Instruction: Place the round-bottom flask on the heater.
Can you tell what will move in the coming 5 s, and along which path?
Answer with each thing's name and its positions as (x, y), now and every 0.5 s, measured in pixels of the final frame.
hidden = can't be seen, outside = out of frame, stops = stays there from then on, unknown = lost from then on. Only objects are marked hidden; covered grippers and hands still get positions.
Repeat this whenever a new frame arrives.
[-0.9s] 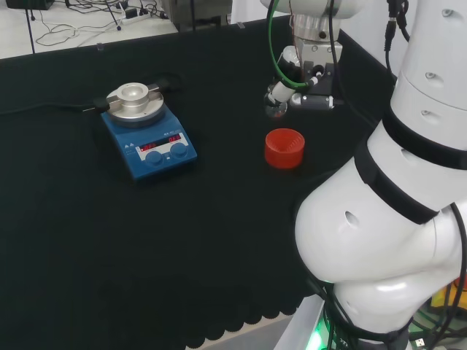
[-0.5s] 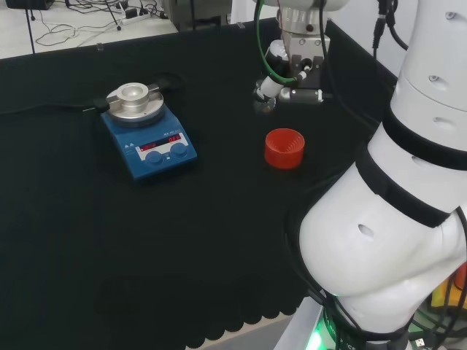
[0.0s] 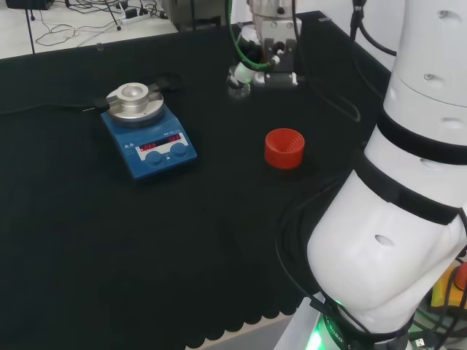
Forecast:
round-bottom glass flask: (239, 87) (205, 61) (160, 60) (148, 66) (141, 71) (136, 74) (134, 76) (134, 79) (134, 81) (133, 83) (132, 85)
robot's hand: (235, 77) (200, 49) (153, 48) (142, 55) (134, 61) (130, 64) (126, 66) (127, 70) (127, 69) (126, 72) (126, 75)

